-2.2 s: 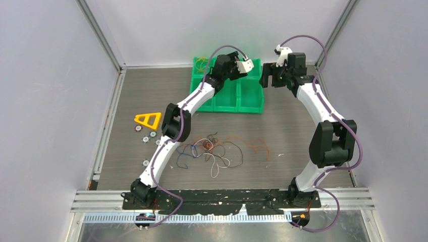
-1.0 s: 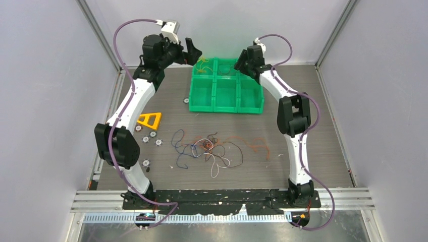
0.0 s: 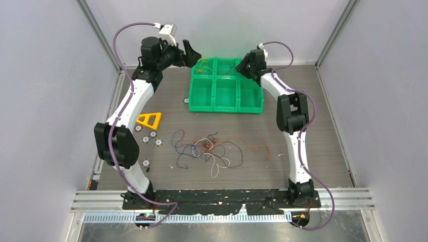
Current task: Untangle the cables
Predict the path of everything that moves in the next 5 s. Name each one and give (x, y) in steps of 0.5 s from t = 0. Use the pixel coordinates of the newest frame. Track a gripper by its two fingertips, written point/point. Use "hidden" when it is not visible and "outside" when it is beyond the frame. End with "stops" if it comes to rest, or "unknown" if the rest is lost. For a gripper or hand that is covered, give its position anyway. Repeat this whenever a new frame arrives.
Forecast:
robot's left gripper: (184, 52)/(201, 55) (185, 53)/(201, 55) (184, 53)/(200, 55) (184, 53)/(200, 55) (181, 53)/(197, 54) (179, 55)/(195, 56) (173, 59)/(189, 61) (170, 62)/(186, 63) (168, 62)/(184, 63) stops
robot's right gripper: (235, 69)/(240, 72) (237, 64)/(242, 68) (235, 64)/(239, 68) (234, 66)/(238, 70) (236, 66)/(237, 67) (235, 67)/(236, 67) (228, 66)/(229, 65) (226, 66)/(226, 66) (229, 73)/(229, 73) (225, 70)/(225, 69) (219, 72)/(230, 69)

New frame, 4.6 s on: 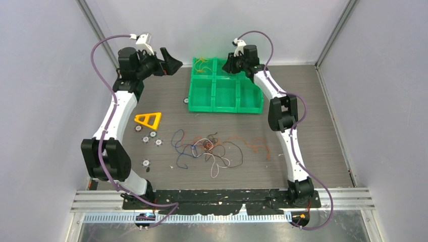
long orange cable: (241, 144) (241, 144) (241, 144) (241, 144) (242, 144) (259, 127) (286, 100) (303, 81) (310, 66) (285, 54) (264, 54)
curly orange cable: (204, 144) (204, 144) (204, 144) (204, 144) (204, 144) (215, 138) (231, 130) (230, 132) (215, 138) stops
black cable: (222, 150) (222, 150) (222, 150) (222, 150) (222, 151) (219, 149) (215, 147) (211, 147) (204, 148) stops
blue cable: (184, 148) (184, 148) (184, 148) (184, 148) (184, 149) (195, 143) (206, 138) (204, 139) (194, 142) (191, 143) (191, 143)
white cable: (211, 156) (211, 156) (211, 156) (211, 156) (212, 157) (210, 151) (209, 145) (206, 145) (197, 148) stops
robot's left gripper: (166, 62)/(181, 62) (166, 64)/(181, 64) (170, 90)/(183, 97) (190, 133)/(200, 143) (200, 139)/(211, 152) (186, 141)/(189, 143) (184, 147)/(184, 147) (173, 147)/(173, 147) (173, 134)/(184, 147) (180, 124)/(192, 136) (181, 124)/(194, 133)
robot's right gripper: (221, 69)/(225, 68) (222, 71)/(234, 68) (241, 89)/(252, 77) (254, 153)/(264, 139) (256, 148)/(258, 146) (293, 125)/(293, 125) (332, 81)/(333, 81) (369, 52)/(370, 52) (339, 57)/(339, 57) (298, 48)/(298, 48) (272, 45)/(273, 45)

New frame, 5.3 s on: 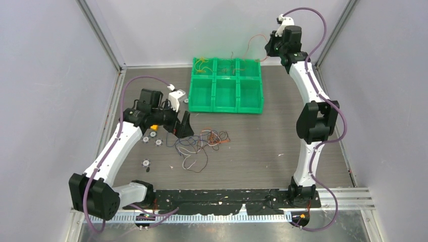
long orange cable: (253, 55) (250, 58) (245, 62) (246, 65) stops
curly orange cable: (215, 138) (215, 138) (215, 138) (215, 138) (215, 138) (215, 138) (216, 138) (220, 134) (258, 97) (297, 48) (281, 43)
blue cable: (191, 143) (191, 143) (191, 143) (191, 143) (191, 143) (191, 143) (191, 143) (191, 143) (199, 139) (201, 138) (202, 138)
robot's left gripper: (181, 124)/(194, 133) (182, 124)/(194, 133) (181, 124)/(194, 133) (181, 124)/(194, 133) (180, 124)/(193, 134) (189, 140)/(198, 143) (189, 142)/(199, 145) (185, 150)/(190, 152) (182, 149)/(182, 150) (179, 150)/(180, 150) (182, 135)/(194, 141)
robot's right gripper: (265, 48)/(266, 48) (254, 59)/(255, 59) (248, 62)/(248, 62) (242, 73)/(251, 72) (241, 63)/(256, 55) (224, 137)/(229, 127) (220, 145)/(223, 137) (228, 133)/(228, 133) (269, 83)/(269, 83) (311, 48)/(312, 48) (287, 36)/(288, 35)

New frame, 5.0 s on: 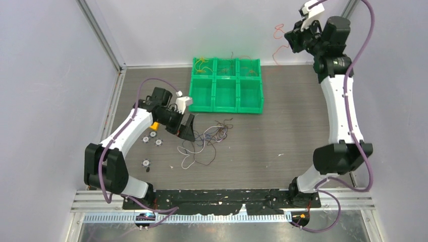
curly orange cable: (280, 42) (259, 39) (250, 46) (249, 62) (250, 72) stops
black cable: (209, 142) (209, 142) (209, 142) (209, 142) (209, 142) (209, 142) (209, 142) (208, 142) (206, 138) (201, 118) (187, 97)
blue cable: (203, 138) (203, 138) (203, 138) (203, 138) (203, 138) (203, 138) (203, 138) (202, 138) (204, 138) (220, 136) (236, 135)
white cable: (200, 145) (200, 145) (200, 145) (200, 145) (200, 145) (200, 145) (200, 145) (200, 145) (204, 143) (222, 137) (231, 140)
robot's left gripper: (183, 134)/(195, 140) (184, 132)/(197, 138) (185, 133)/(197, 138) (185, 132)/(197, 137) (185, 132)/(197, 137) (182, 131)/(192, 142) (185, 130)/(189, 145) (193, 127)/(194, 137) (195, 130)/(196, 131) (183, 98)/(183, 98) (155, 63)/(156, 63)
robot's right gripper: (284, 35)/(285, 35) (264, 20)/(265, 19) (250, 31)/(251, 31) (251, 53)/(252, 52) (246, 71)/(257, 67) (237, 95)/(246, 80) (222, 136)/(228, 127) (223, 135)/(226, 131) (226, 134)/(227, 133) (245, 136)/(245, 135) (261, 137)/(263, 135)

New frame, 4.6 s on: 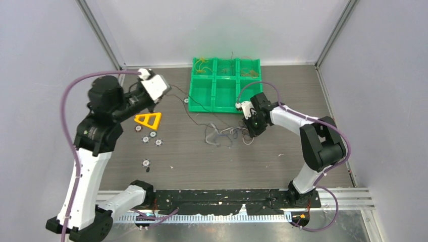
black cable: (200, 112) (181, 91) (163, 79) (157, 76) (193, 70) (195, 70) (198, 77) (201, 88) (201, 98) stops
blue cable: (225, 135) (241, 135) (244, 138) (248, 139) stops
white cable: (227, 135) (233, 142) (239, 144) stops
robot's left gripper: (172, 86)/(173, 86) (151, 57)/(152, 57) (119, 29)/(120, 29) (145, 41)/(146, 41) (173, 32)/(174, 32) (178, 32)/(179, 32) (183, 42)/(184, 42) (195, 67)/(196, 67) (196, 88)/(196, 89) (194, 88)/(206, 92) (190, 88)/(207, 97)
robot's right gripper: (252, 136)/(252, 136) (263, 138)/(266, 135) (273, 140)/(274, 140) (263, 134)/(273, 122) (261, 133)/(271, 122) (261, 132)/(271, 121) (262, 131)/(273, 121) (264, 131)/(275, 122) (266, 131)/(277, 122) (266, 131)/(277, 123) (260, 138)/(269, 132)

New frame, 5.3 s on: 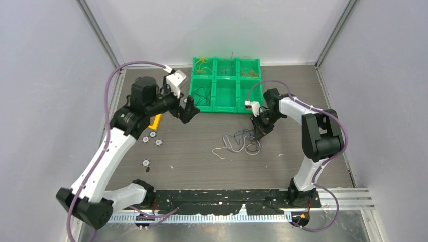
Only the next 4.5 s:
blue cable: (244, 139) (234, 142) (233, 149) (239, 156) (239, 156) (238, 156) (245, 127) (237, 135) (232, 144) (229, 150)
white cable: (236, 146) (227, 149) (227, 152) (232, 154) (232, 154) (233, 154) (240, 128) (236, 136) (233, 143) (232, 150)
robot's left gripper: (185, 96)/(200, 110) (192, 124)/(201, 137) (199, 134)/(204, 143) (200, 135)/(205, 142) (203, 133)/(208, 140) (200, 124)/(206, 130) (206, 104)/(213, 118) (230, 111)/(232, 121) (236, 121)/(236, 121) (231, 116)/(231, 117)
robot's right gripper: (255, 139)/(256, 139) (247, 137)/(247, 136) (247, 166)/(243, 147) (258, 134)/(263, 126) (257, 145)/(261, 141) (254, 147)/(254, 146) (249, 108)/(249, 107) (238, 122)/(238, 122) (237, 124)/(237, 123) (225, 129)/(231, 114)

